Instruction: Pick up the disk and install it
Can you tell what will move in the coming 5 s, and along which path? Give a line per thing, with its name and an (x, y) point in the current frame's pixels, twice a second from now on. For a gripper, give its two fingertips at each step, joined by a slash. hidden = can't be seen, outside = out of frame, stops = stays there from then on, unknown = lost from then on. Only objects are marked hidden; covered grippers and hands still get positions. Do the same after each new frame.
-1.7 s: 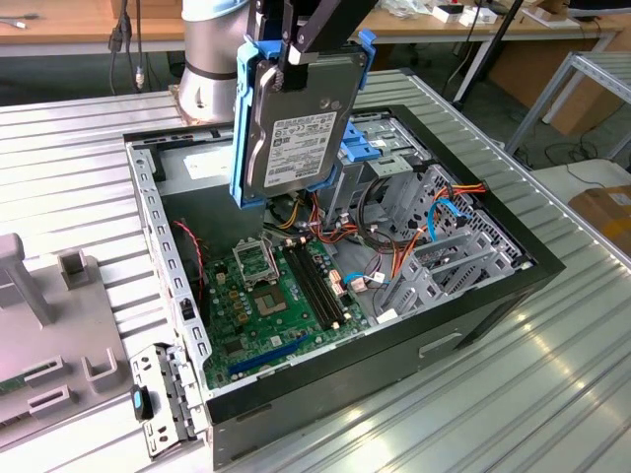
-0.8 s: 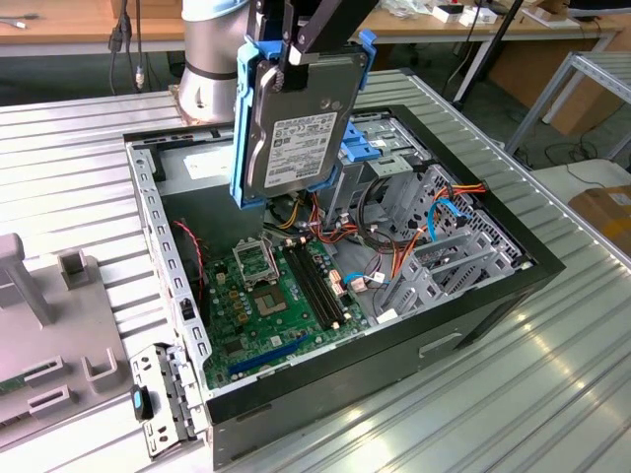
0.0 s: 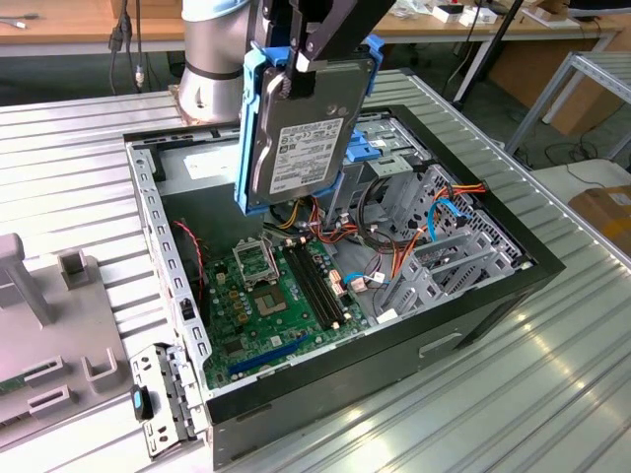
hard disk in blue caddy: (307, 128) (307, 129) (311, 131) (318, 135) (326, 138) (333, 141) (343, 144) (363, 144) (375, 146) (385, 149) (395, 154)
gripper: (280, 74)/(297, 94) (281, 75)/(298, 96) (282, 76)/(299, 97) (284, 78)/(301, 99) (293, 84)/(311, 105) (304, 89)/(322, 111) (321, 88)/(339, 109) (343, 87)/(362, 108) (358, 91)/(377, 112) (368, 95)/(388, 115) (382, 99)/(402, 120)

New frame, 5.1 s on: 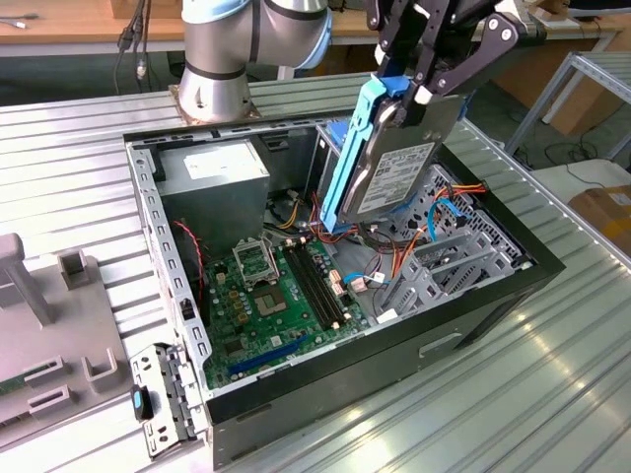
hard disk in blue caddy: (397, 155) (400, 155) (408, 158) (416, 160) (423, 158) (433, 156) (446, 159) (456, 162) (463, 167) (476, 166) (488, 164)
gripper: (385, 100)/(405, 121) (387, 100)/(407, 121) (398, 102)/(418, 123) (406, 105)/(426, 126) (413, 104)/(434, 125) (428, 101)/(449, 122) (447, 105)/(468, 125) (454, 109)/(475, 129) (463, 113)/(484, 134) (476, 113)/(497, 133) (493, 111)/(514, 131)

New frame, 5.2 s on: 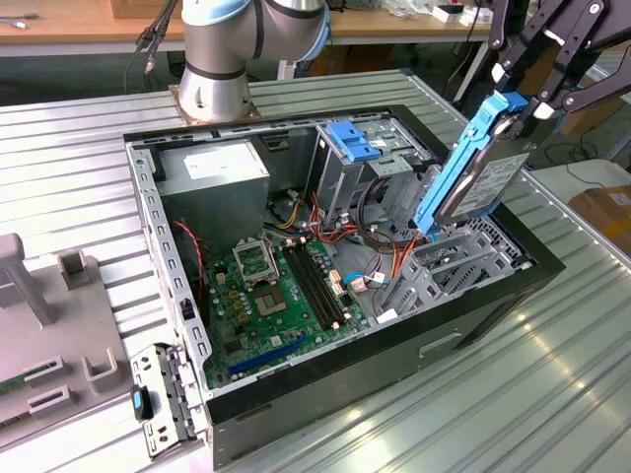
hard disk in blue caddy: (490, 164) (502, 172) (508, 178) (506, 181) (500, 187) (495, 188) (490, 191) (486, 195) (482, 198) stops
gripper: (497, 112)/(519, 132) (515, 119)/(537, 140) (518, 129)/(541, 149) (517, 131)/(539, 152) (511, 140)/(532, 160) (505, 138)/(526, 158) (500, 144)/(520, 164) (497, 148)/(515, 168) (494, 152)/(513, 172) stops

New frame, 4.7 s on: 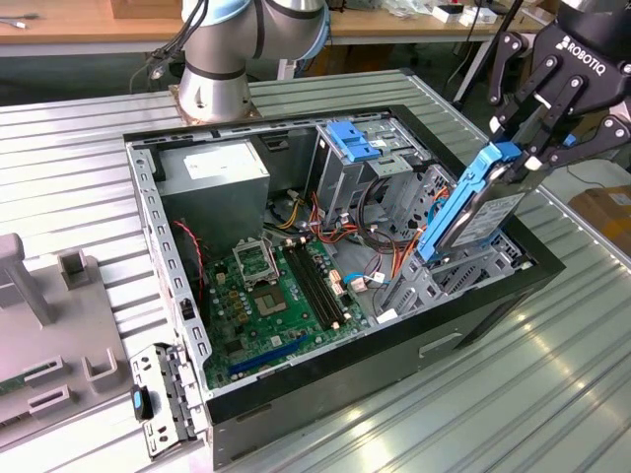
hard disk in blue caddy: (479, 201) (478, 202) (477, 202) (476, 203) (476, 204) (475, 205) (478, 206) (477, 206) (476, 205) (474, 206) (469, 213)
gripper: (492, 155)/(511, 175) (491, 156)/(509, 175) (488, 159)/(506, 179) (488, 160)/(505, 179) (488, 160)/(506, 180) (487, 160)/(506, 180) (491, 164)/(510, 183) (490, 163)/(509, 182) (489, 163)/(508, 182) (487, 163)/(506, 182) (482, 171)/(500, 190)

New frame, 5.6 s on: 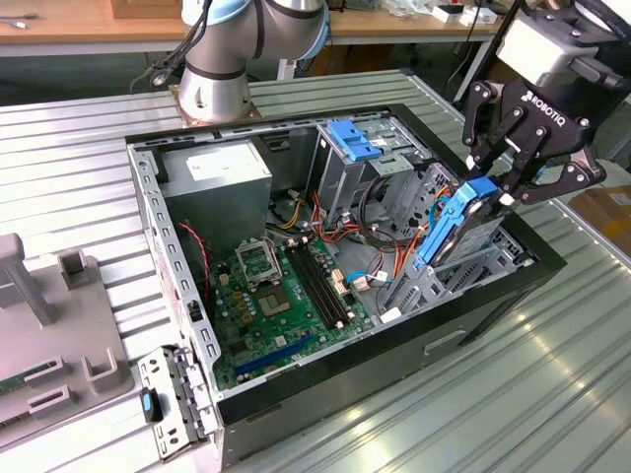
hard disk in blue caddy: (460, 226) (458, 228) (455, 232) (455, 234) (443, 252) (431, 271) stops
gripper: (472, 187)/(489, 206) (469, 191)/(487, 210) (465, 198)/(482, 216) (464, 199)/(481, 218) (462, 196)/(483, 220) (462, 197)/(483, 220) (463, 196)/(484, 220) (465, 195)/(486, 218) (461, 201)/(481, 224) (460, 201)/(481, 224) (464, 207)/(475, 219)

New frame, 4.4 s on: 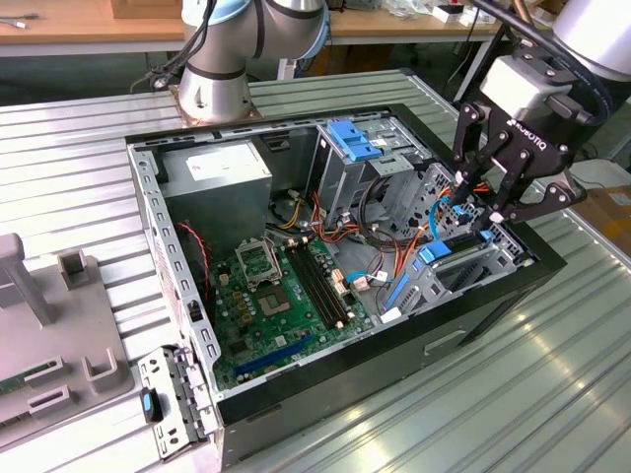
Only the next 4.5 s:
gripper: (460, 201)/(481, 224) (462, 204)/(477, 221) (469, 212)/(469, 213) (467, 216)/(467, 217) (463, 223)/(463, 224) (462, 228)/(462, 228) (457, 234)/(458, 235) (452, 242)/(452, 242) stops

